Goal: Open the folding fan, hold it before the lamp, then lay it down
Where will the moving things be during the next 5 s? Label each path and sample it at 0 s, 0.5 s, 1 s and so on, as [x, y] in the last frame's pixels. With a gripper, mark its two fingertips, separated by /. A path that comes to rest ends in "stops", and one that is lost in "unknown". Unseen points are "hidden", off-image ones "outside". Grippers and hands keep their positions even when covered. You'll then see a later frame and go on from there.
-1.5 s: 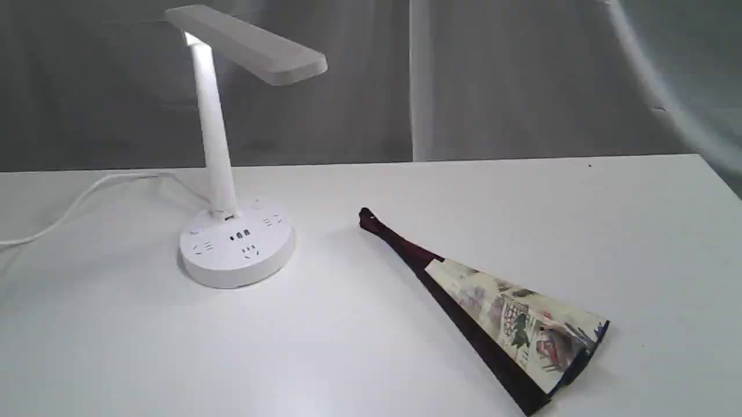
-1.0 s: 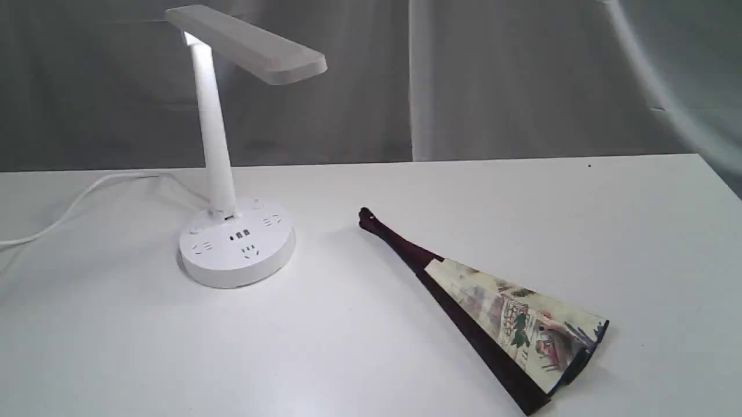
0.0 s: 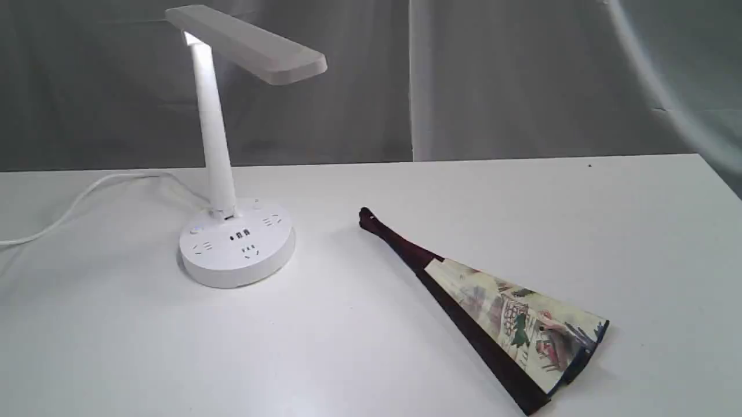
folding fan: [501, 317] [501, 317] [501, 317] [501, 317] [501, 317] [501, 317] [501, 317] [501, 317] [501, 317] [492, 317] [482, 317]
robot's left gripper: outside outside outside outside [37, 364]/[37, 364] [108, 401]/[108, 401] [224, 366]/[236, 367] [288, 312]/[320, 310] [339, 305]/[370, 307] [359, 299]/[389, 302] [359, 297]/[390, 299]
robot's right gripper: outside outside outside outside [721, 280]/[721, 280] [685, 278]/[685, 278] [634, 318]/[664, 324] [606, 301]/[634, 308] [584, 291]/[624, 305] [570, 317]/[605, 330] [565, 319]/[595, 330]

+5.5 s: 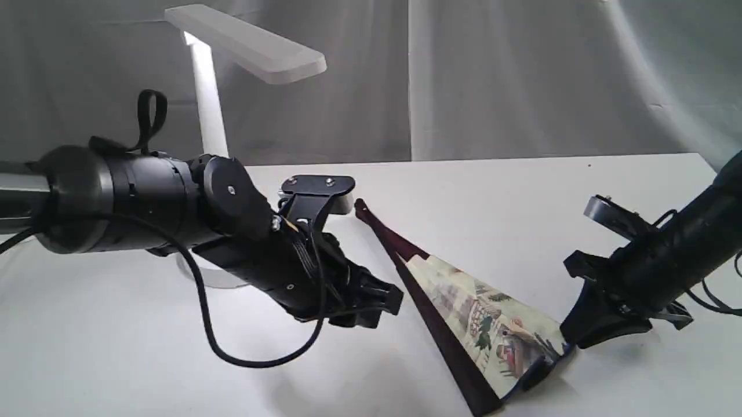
folding fan: [473, 317] [461, 296] [450, 275] [442, 260] [442, 258] [444, 263] [451, 274] [438, 299] [434, 313] stops
robot's left gripper: [353, 313]/[383, 319] [342, 299]/[372, 303] [349, 292]/[378, 295] [346, 276]/[376, 280] [344, 275]/[367, 256] [373, 268]/[385, 239] [365, 270]/[379, 245] [362, 289]/[383, 260] [343, 297]/[380, 281] [354, 285]/[397, 278] [383, 271]/[426, 262]
robot's right gripper: [566, 338]/[576, 342] [564, 313]/[567, 315] [545, 262]/[548, 264] [528, 234]/[530, 236] [528, 233]/[530, 236] [528, 233]/[530, 236] [533, 242]/[535, 244] [532, 311]/[535, 312] [506, 341]/[527, 352] [538, 376]/[570, 384] [617, 349]/[655, 352]

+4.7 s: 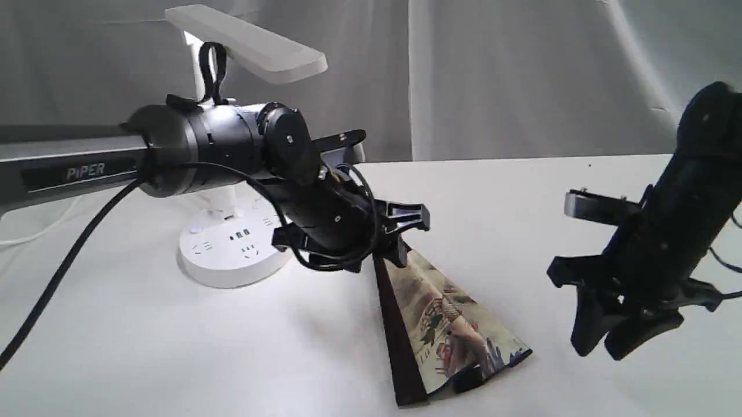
folding fan: [434, 315] [434, 315] [434, 315] [433, 318] [408, 338] [405, 350] [423, 350] stops
robot's left gripper: [363, 268]/[408, 261] [381, 294]/[425, 291] [395, 280]/[440, 276] [403, 299]/[449, 296] [396, 315]/[426, 337] [401, 329]/[410, 364] [424, 342]/[425, 380] [428, 304]/[442, 341] [376, 301]/[404, 322] [346, 333]/[366, 346] [338, 348]/[359, 363]
robot's right gripper: [575, 350]/[609, 355] [626, 337]/[666, 340] [621, 324]/[660, 327] [618, 316]/[657, 320] [618, 316]/[656, 320] [617, 314]/[655, 316] [597, 296]/[630, 295] [570, 289]/[592, 275] [540, 301]/[554, 277] [501, 296]/[509, 263] [491, 318]/[503, 282]

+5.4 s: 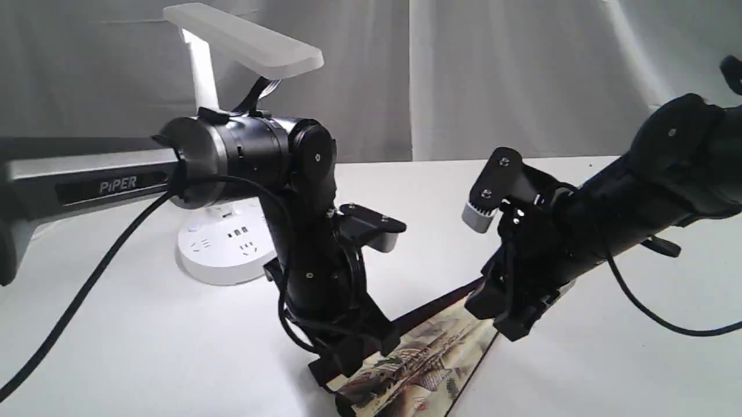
folding fan: [427, 352] [427, 352] [427, 352] [427, 352] [427, 352] [425, 352] [423, 352] [438, 354] [453, 355] [460, 356] [460, 356]
robot's left gripper: [336, 359]/[356, 374] [304, 359]/[323, 376] [267, 370]/[286, 386] [253, 368]/[273, 383] [241, 378]/[261, 392] [240, 352]/[261, 366] [240, 352]/[261, 366] [241, 352]/[261, 366] [245, 353]/[265, 367] [248, 349]/[269, 361] [268, 351]/[292, 359]
robot's right gripper: [474, 309]/[490, 276] [465, 310]/[483, 273] [460, 303]/[479, 266] [448, 315]/[468, 281] [472, 324]/[484, 289] [461, 333]/[456, 293] [447, 336]/[454, 300] [467, 330]/[498, 308] [425, 339]/[466, 337] [457, 286]/[497, 283] [505, 316]/[527, 302]

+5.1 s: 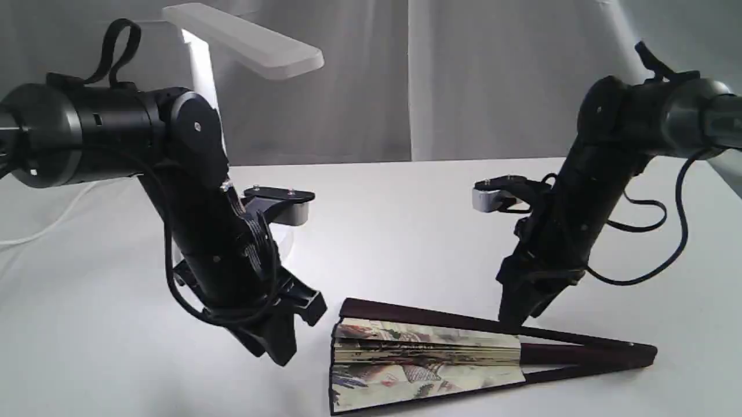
folding fan: [460, 356] [460, 356] [458, 327] [456, 298] [457, 269] [442, 257] [420, 263] [409, 258] [401, 245] [396, 241] [384, 256]
robot's left gripper: [269, 351]/[292, 359] [269, 351]/[292, 359] [269, 351]/[292, 359] [267, 354]/[291, 362] [259, 370]/[281, 380] [291, 343]/[297, 345] [265, 280]/[271, 282] [188, 270]/[195, 270] [235, 243]/[241, 241] [264, 270]/[278, 233] [316, 284]/[319, 244]
robot's right gripper: [504, 325]/[525, 312] [492, 338]/[512, 331] [497, 338]/[510, 335] [493, 301]/[502, 303] [482, 284]/[488, 285] [469, 275]/[473, 277] [443, 277]/[447, 280] [439, 273]/[442, 276] [432, 260]/[435, 263] [427, 251]/[430, 254] [413, 273]/[415, 277]

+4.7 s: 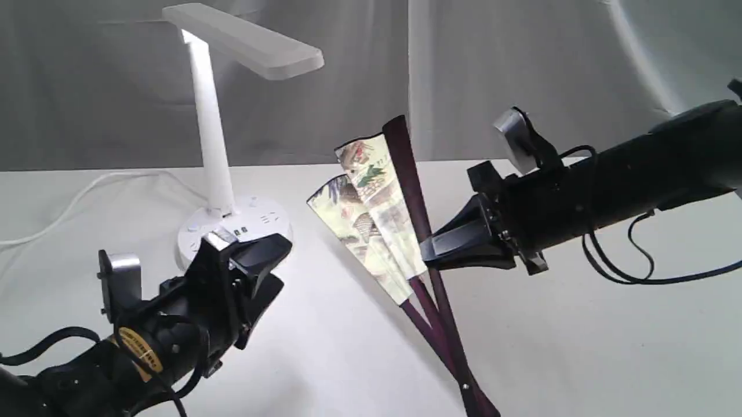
folding fan: [394, 243] [378, 264] [377, 253] [365, 251] [353, 250] [336, 247] [330, 252] [334, 266] [339, 278] [344, 284] [347, 282]
robot's left gripper: [277, 281]/[285, 242] [328, 271]/[330, 231] [340, 262]/[339, 221] [314, 259]/[312, 219] [311, 258]/[309, 218] [310, 257]/[308, 217] [313, 241]/[313, 238] [312, 249]/[312, 247] [318, 260]/[318, 258] [318, 247]/[318, 245] [326, 254]/[326, 253]
robot's right gripper: [423, 255]/[426, 258] [412, 284]/[415, 288] [407, 269]/[409, 273] [408, 263]/[410, 267] [390, 267]/[393, 271] [363, 267]/[366, 271] [361, 270]/[363, 274] [354, 262]/[370, 286] [370, 216]/[390, 245] [370, 228]/[389, 258] [361, 227]/[379, 257]

